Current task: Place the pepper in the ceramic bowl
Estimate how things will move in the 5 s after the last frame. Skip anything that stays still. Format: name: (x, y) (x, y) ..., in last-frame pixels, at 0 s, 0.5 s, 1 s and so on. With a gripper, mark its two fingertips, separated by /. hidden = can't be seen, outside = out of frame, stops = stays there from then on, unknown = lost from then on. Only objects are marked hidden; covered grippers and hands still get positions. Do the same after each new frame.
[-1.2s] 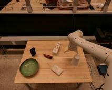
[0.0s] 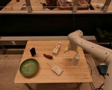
robot's right gripper: (76, 53)/(65, 53) (75, 53)/(64, 52) (66, 51)/(55, 52) (60, 51)/(49, 53) (56, 52)/(45, 55) (53, 54)/(43, 57) (52, 54)/(42, 57) (52, 55)/(43, 57) (52, 55)/(43, 57) (52, 54)/(42, 57) (52, 54)/(42, 57)

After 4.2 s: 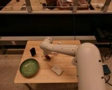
dark red pepper: (47, 57) (47, 57) (47, 57) (47, 57) (46, 57) (43, 59) (43, 59) (43, 59) (43, 59) (43, 59) (42, 59)
robot's right gripper: (52, 54)/(42, 57) (52, 53)/(42, 57) (51, 54)/(42, 58) (50, 55)/(42, 58) (47, 55)/(44, 56) (46, 53)/(41, 55) (46, 54)/(38, 57) (47, 54)/(36, 59) (48, 54)/(38, 56) (48, 57)/(37, 57) (45, 57)/(38, 58)

